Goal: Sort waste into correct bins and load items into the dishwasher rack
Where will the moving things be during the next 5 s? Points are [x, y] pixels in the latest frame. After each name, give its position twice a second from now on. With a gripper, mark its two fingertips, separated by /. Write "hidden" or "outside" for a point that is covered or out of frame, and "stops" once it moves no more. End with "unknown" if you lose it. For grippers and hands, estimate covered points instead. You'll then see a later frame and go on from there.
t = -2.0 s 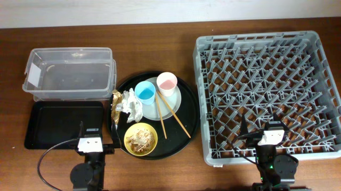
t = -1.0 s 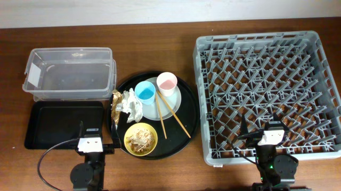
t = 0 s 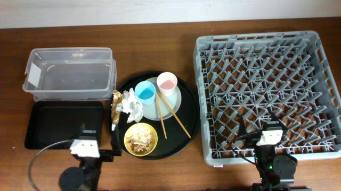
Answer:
gold wrapper: [116, 109] [116, 109] [116, 109] [116, 109] [101, 75] [84, 46] [75, 70] [72, 80] stops
wooden chopstick: [174, 114] [174, 114] [174, 114] [174, 114] [174, 114] [174, 114] [174, 114] [174, 114] [170, 110] [164, 115] [163, 116]
robot's left gripper: [85, 123]/[117, 124] [118, 115]/[118, 115] [113, 119]/[123, 118] [113, 118]/[122, 117] [115, 118]/[116, 118] [80, 62]/[80, 62] [71, 71]/[95, 61] [120, 109]/[134, 110] [120, 106]/[141, 111] [115, 103]/[138, 107] [118, 111]/[141, 114]

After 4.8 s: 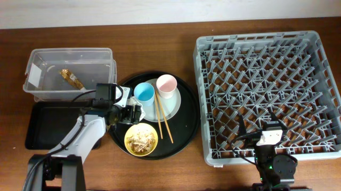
crumpled white napkin: [134, 108] [131, 109] [111, 76] [100, 68] [94, 77] [92, 81] stops
yellow bowl: [141, 140] [141, 140] [141, 140] [141, 140] [141, 140] [140, 139] [140, 138] [138, 135] [133, 126] [86, 110] [75, 108]
food scraps: [141, 141] [141, 141] [141, 141] hidden hidden hidden hidden hidden hidden [84, 112] [74, 123]
wooden chopstick: [164, 115] [161, 116] [158, 118] stops
pink cup: [166, 86] [165, 89] [165, 93] stops
robot's left gripper: [117, 110]/[141, 113] [121, 110]/[137, 112] [115, 87]/[115, 87] [72, 73]/[94, 68] [151, 139]/[152, 139] [151, 142]/[157, 143] [147, 139]/[153, 141] [148, 142]/[153, 144] [145, 137]/[145, 137] [95, 101]/[95, 101] [71, 103]/[71, 103]

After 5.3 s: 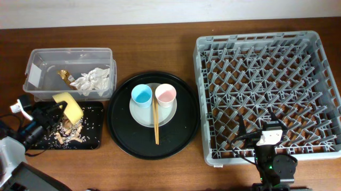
yellow bowl: [69, 107] [62, 104] [50, 111] [89, 116] [133, 132] [134, 137] stops
robot's left gripper: [66, 102]/[66, 102] [58, 101]/[58, 101] [44, 106]/[44, 106] [93, 99]/[93, 99] [151, 137]/[151, 138] [113, 110]/[142, 105] [54, 107]/[81, 89] stops
robot's right gripper: [241, 116]/[270, 114] [241, 116]/[270, 114] [241, 116]/[270, 114] [241, 116]/[270, 114] [241, 116]/[270, 114] [241, 116]/[270, 114] [234, 118]/[258, 114] [230, 76]/[241, 81] [158, 127]/[162, 126] [158, 129]/[163, 129] [154, 131]/[159, 130]

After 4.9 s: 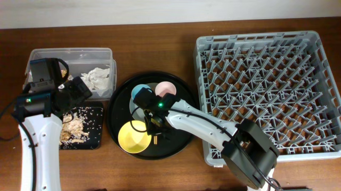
wooden chopstick: [154, 121] [154, 121] [154, 121] [154, 121] [151, 98] [219, 65] hidden [211, 95] hidden hidden [211, 95]
wooden chopstick: [156, 119] [156, 119] [157, 119] [157, 119] [154, 117] [154, 117] [154, 117] [156, 115] [166, 102] [175, 89] [213, 86]
blue cup: [142, 95] [142, 95] [142, 95] [142, 95] [138, 97] [138, 97] [138, 97] [138, 97] [139, 100] [139, 103] [139, 103]
robot's right gripper: [155, 131]/[159, 130] [155, 131]/[160, 130] [155, 132]/[161, 131] [159, 136]/[164, 134] [159, 127]/[159, 127] [218, 99]/[218, 99] [207, 104]/[211, 104] [154, 126]/[162, 123] [157, 135]/[159, 134] [170, 121]/[170, 121] [216, 106]/[217, 106]

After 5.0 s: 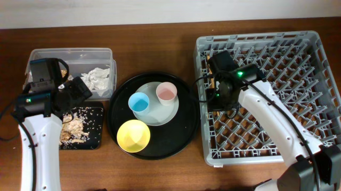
wooden chopstick: [213, 86] [212, 102] stops
pink cup: [166, 93] [166, 93] [166, 93] hidden hidden hidden hidden hidden [197, 57] [206, 61] [210, 63]
robot's right gripper: [216, 106]/[217, 106] [214, 108]/[220, 107] [159, 90]/[169, 86] [160, 97]/[165, 94] [158, 97]/[165, 93] [159, 101]/[165, 97] [163, 101]/[163, 101] [210, 40]/[210, 40] [207, 51]/[207, 51] [211, 68]/[212, 68] [224, 64]/[226, 64]

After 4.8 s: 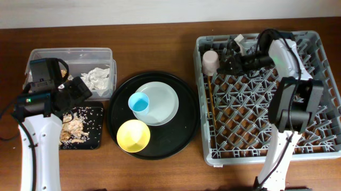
blue cup: [139, 103] [139, 103] [139, 103] [153, 94] [166, 84] [180, 75] [202, 81] [211, 84] [216, 90] hidden [216, 91]
robot's right gripper: [218, 71]/[220, 72] [166, 91]/[167, 90] [127, 109]/[132, 103] [127, 112]/[132, 107] [133, 111]/[133, 111] [173, 71]/[173, 71] [203, 82]/[203, 82] [219, 94]/[221, 95] [239, 86]/[243, 85] [171, 112]/[174, 108] [132, 141]/[134, 138]

